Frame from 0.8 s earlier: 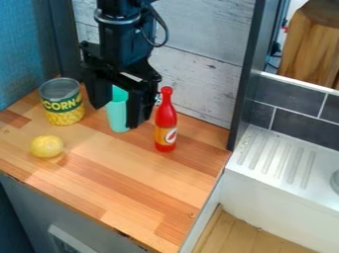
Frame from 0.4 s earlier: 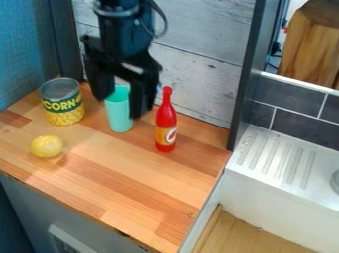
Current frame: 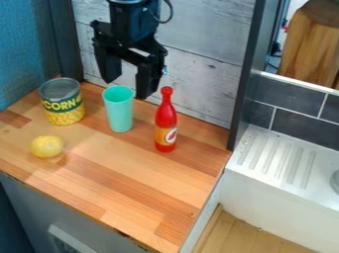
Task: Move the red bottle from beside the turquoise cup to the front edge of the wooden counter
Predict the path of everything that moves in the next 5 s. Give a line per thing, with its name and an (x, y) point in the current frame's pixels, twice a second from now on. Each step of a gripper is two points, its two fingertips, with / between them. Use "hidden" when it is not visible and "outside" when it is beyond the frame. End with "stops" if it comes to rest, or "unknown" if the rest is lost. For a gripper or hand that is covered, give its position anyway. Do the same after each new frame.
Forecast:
red bottle: (166, 123) (166, 123) (166, 123) (166, 123) (166, 123) (166, 125) (155, 127) (137, 154) (132, 182) (136, 185) (135, 186)
black robot gripper: (110, 82)/(141, 99) (127, 96)/(156, 112) (135, 97)/(162, 112) (143, 99)/(168, 112) (148, 102)/(166, 111) (152, 105)/(163, 110) (140, 105)/(153, 111) (120, 130)/(133, 138) (113, 159)/(124, 168) (116, 164)/(126, 174) (106, 150)/(122, 164)

